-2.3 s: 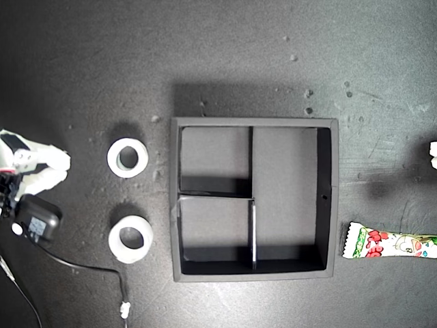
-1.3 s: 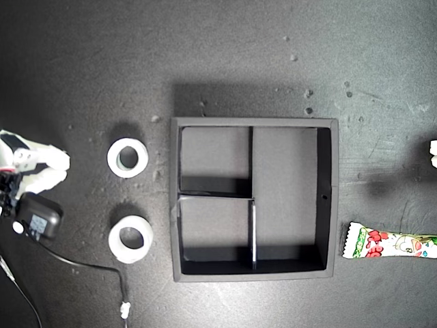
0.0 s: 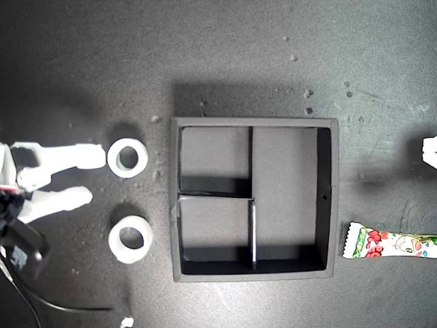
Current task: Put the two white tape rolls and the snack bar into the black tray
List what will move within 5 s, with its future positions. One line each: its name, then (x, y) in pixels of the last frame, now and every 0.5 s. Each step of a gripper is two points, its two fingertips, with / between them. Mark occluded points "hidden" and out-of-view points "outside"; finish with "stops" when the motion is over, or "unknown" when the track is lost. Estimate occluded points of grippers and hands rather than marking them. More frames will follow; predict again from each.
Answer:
small white tape roll: (128, 158) (128, 158) (128, 158) (128, 158) (128, 158) (126, 154) (119, 153) (115, 152) stops
left gripper: (104, 156)/(91, 195) (127, 175)/(103, 211) (149, 195)/(116, 227) (138, 191)/(104, 220) (126, 169)/(97, 196) (129, 154)/(106, 178) (124, 151)/(110, 169) (128, 162)/(117, 178) (156, 190)/(145, 206) (193, 226)/(183, 239) (230, 262)/(221, 273)
right gripper: (423, 145)/(423, 157) (420, 140)/(419, 152) (417, 135)/(414, 146) (411, 135)/(410, 150) (413, 156)/(411, 178) outside (397, 251)/(406, 277) (402, 236)/(411, 275) (407, 226)/(414, 267) (408, 228)/(414, 258) (409, 230)/(413, 249)

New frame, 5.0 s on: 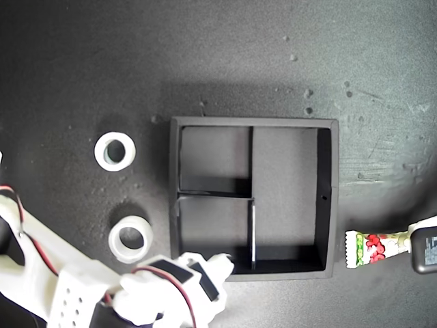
small white tape roll: (115, 151) (115, 151) (115, 151) (115, 151) (115, 150) (112, 150) (113, 171) (144, 211) (197, 245) (213, 240) (206, 246)
colorful wrapped snack bar: (401, 243) (406, 224) (395, 233) (392, 244) (392, 248) (392, 222) (389, 199) (362, 175) (325, 167) (323, 184) (321, 187)
left gripper: (230, 262)/(221, 273) (220, 254)/(207, 270) (141, 174)/(130, 193) (123, 145)/(109, 173) (122, 140)/(106, 169) (117, 148)/(106, 167) (115, 170)/(109, 189) (144, 209)/(141, 231) (201, 243)/(193, 264) (221, 235)/(206, 255) (214, 224)/(191, 259)
right gripper: (409, 230)/(413, 249) (418, 224)/(418, 241) (399, 221)/(399, 242) (395, 228)/(395, 249) (396, 231)/(396, 251) (399, 206)/(402, 226) (387, 191)/(395, 205) (351, 175)/(362, 182) (310, 167)/(322, 173) (308, 184)/(320, 190) (312, 188)/(324, 194)

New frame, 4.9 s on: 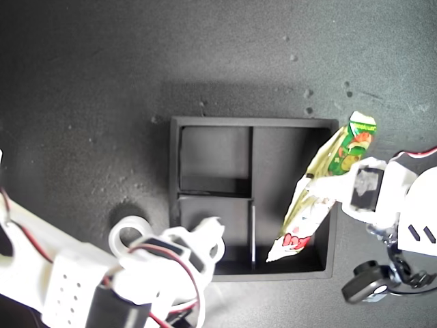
large white tape roll: (130, 239) (130, 239) (130, 239) (128, 237) (114, 226) (114, 210) (167, 178) (209, 154) (212, 165) stops
colorful wrapped snack bar: (322, 187) (314, 187) (305, 187) (298, 187) stops
left gripper: (220, 223)/(197, 258) (191, 227)/(169, 260) (163, 232)/(141, 262) (137, 234)/(117, 261) (121, 225)/(108, 247) (121, 212)/(111, 230) (184, 188)/(161, 197) (230, 168)/(201, 172) (214, 166)/(194, 179) (86, 131)/(78, 147) (84, 136)/(78, 149)
right gripper: (307, 187)/(319, 192) (334, 194)/(344, 203) (362, 202)/(369, 215) (389, 212)/(394, 228) (414, 231)/(417, 248) (432, 238)/(433, 255) (419, 200)/(419, 215) (409, 170)/(409, 183) (412, 169)/(411, 182) (424, 156)/(423, 169) (422, 164)/(421, 176)

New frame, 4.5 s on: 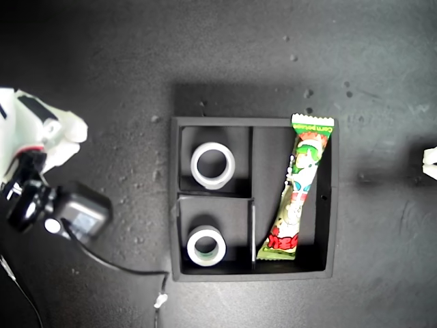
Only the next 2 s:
left gripper: (86, 131)/(78, 147) (84, 136)/(78, 149) (78, 140)/(75, 153) (72, 143)/(69, 157) (70, 143)/(67, 157)
right gripper: (424, 156)/(423, 169) (422, 164)/(421, 176) (425, 154)/(425, 170) (432, 137)/(432, 158) (432, 138)/(432, 159)

